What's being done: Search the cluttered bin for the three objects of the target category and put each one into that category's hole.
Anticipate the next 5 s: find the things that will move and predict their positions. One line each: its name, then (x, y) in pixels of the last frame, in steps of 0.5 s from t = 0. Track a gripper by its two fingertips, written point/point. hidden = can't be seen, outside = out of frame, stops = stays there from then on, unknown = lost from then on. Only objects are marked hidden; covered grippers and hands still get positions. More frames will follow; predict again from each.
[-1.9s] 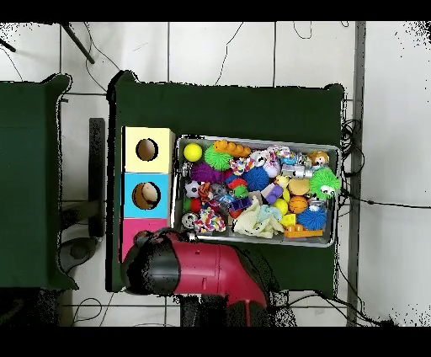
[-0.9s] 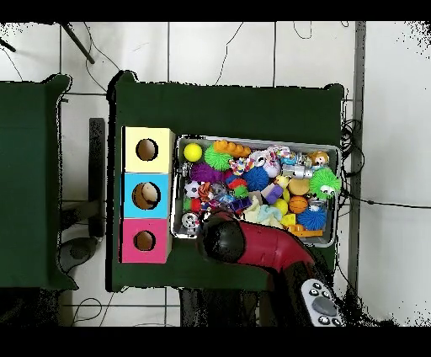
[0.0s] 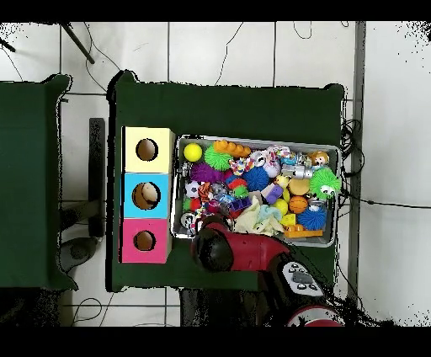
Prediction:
gripper: (208, 216)/(221, 214) (209, 215)/(221, 213) (211, 212)/(224, 212) (206, 211)/(219, 210) (203, 204)/(216, 204) (206, 194)/(219, 194) (212, 187)/(226, 187) (220, 181)/(234, 183) (227, 186)/(241, 188) (231, 192)/(244, 195) (227, 191)/(239, 194)

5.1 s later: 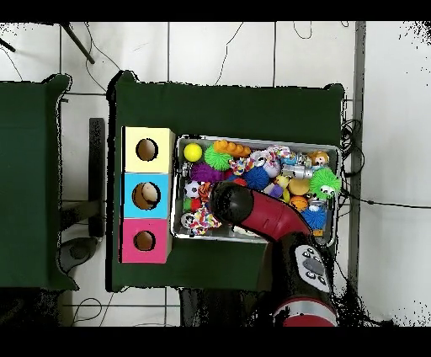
gripper: (226, 190)/(238, 194) (223, 190)/(235, 193) (223, 192)/(235, 195) (223, 192)/(235, 196) (223, 189)/(236, 192) (225, 184)/(237, 188) (225, 184)/(238, 188) (226, 184)/(238, 187) (226, 184)/(238, 187) (239, 185)/(239, 185) (240, 190)/(240, 190)

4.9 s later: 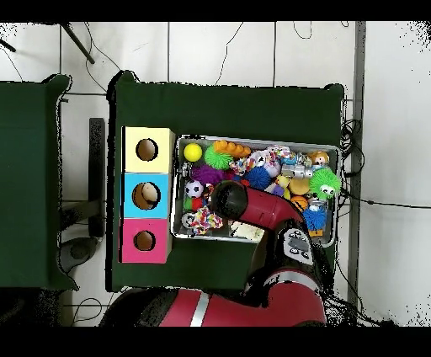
gripper: (240, 190)/(240, 190) (241, 191)/(241, 191) (238, 192)/(250, 194) (237, 193)/(249, 195) (233, 195)/(246, 197) (231, 191)/(244, 193) (225, 192)/(238, 193) (217, 194)/(230, 195) (215, 193)/(227, 194) (213, 188)/(226, 189) (216, 186)/(229, 188)

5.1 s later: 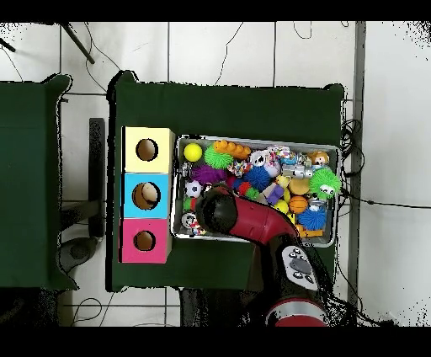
gripper: (217, 188)/(230, 189) (221, 190)/(234, 192) (218, 193)/(230, 195) (217, 191)/(230, 193) (216, 190)/(229, 193) (218, 188)/(230, 191) (221, 184)/(233, 187) (221, 184)/(233, 187) (222, 182)/(234, 185) (225, 180)/(235, 182) (230, 179)/(234, 180)

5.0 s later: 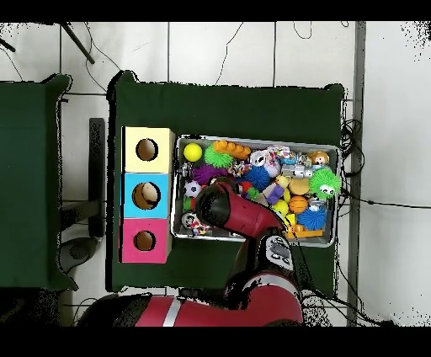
gripper: (230, 179)/(234, 180) (231, 179)/(235, 180) (230, 181)/(234, 182) (231, 184)/(235, 185) (231, 182)/(236, 184) (219, 183)/(224, 184) (193, 186)/(198, 187) (173, 189)/(178, 189) (166, 195)/(171, 196) (158, 195)/(162, 196) (155, 195)/(158, 196)

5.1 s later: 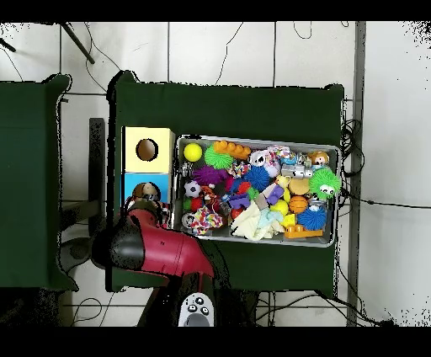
gripper: (155, 195)/(159, 196) (155, 195)/(158, 195) (151, 194)/(155, 194) (151, 188)/(154, 189) (156, 185)/(159, 186) (150, 184)/(164, 187) (150, 184)/(164, 187) (174, 176)/(188, 181) (208, 167)/(222, 173) (223, 169)/(236, 174) (232, 179)/(245, 184)

